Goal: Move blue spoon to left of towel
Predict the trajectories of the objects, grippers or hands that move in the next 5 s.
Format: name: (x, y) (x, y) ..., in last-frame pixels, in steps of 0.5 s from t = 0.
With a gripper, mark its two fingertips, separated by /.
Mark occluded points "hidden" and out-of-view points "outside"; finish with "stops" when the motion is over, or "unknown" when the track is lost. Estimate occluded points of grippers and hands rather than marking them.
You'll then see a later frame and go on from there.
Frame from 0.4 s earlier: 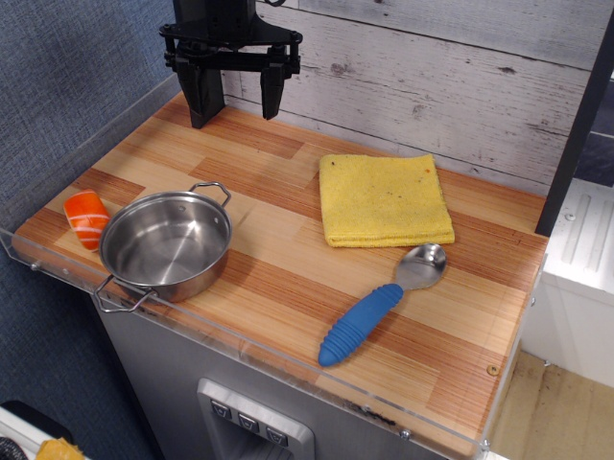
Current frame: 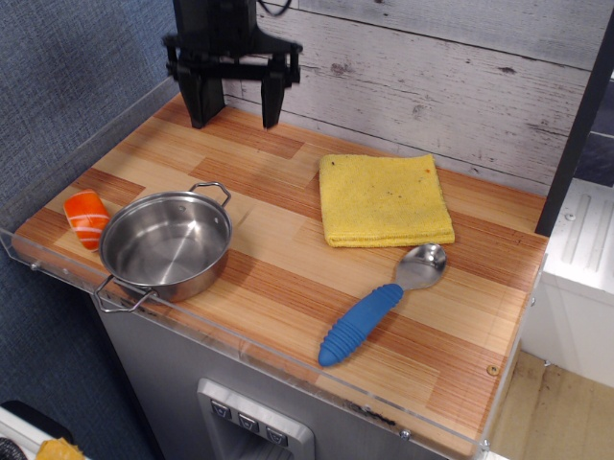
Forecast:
blue-handled metal spoon: (382, 303) (382, 303) (382, 303) (382, 303) (382, 303) (381, 301) (383, 298) (376, 265) (338, 195) (289, 169) (260, 163)
black robot gripper: (199, 125)/(269, 129) (249, 182)/(319, 200) (299, 239)/(369, 271) (335, 278)/(399, 321) (349, 299)/(406, 343) (354, 309)/(383, 333) (355, 307)/(385, 330) (347, 278)/(381, 296) (317, 212)/(361, 213) (309, 177)/(290, 193) (286, 166)/(261, 185)

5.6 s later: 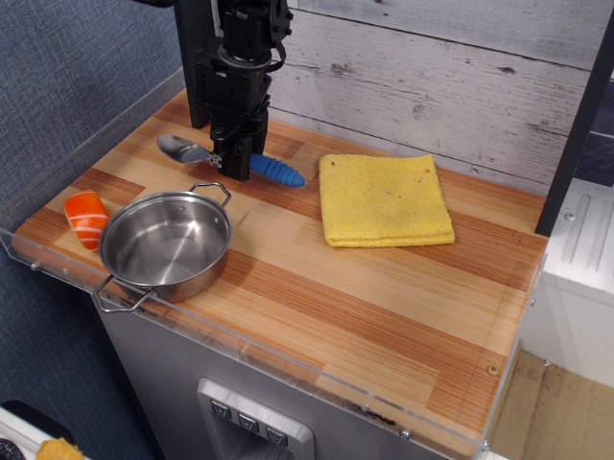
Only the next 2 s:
blue-handled metal spoon: (231, 161) (237, 167) (240, 171) stops
black robot gripper: (253, 159)/(237, 180) (257, 165)/(242, 186) (261, 165)/(239, 195) (264, 154)/(228, 184) (267, 138)/(213, 159)

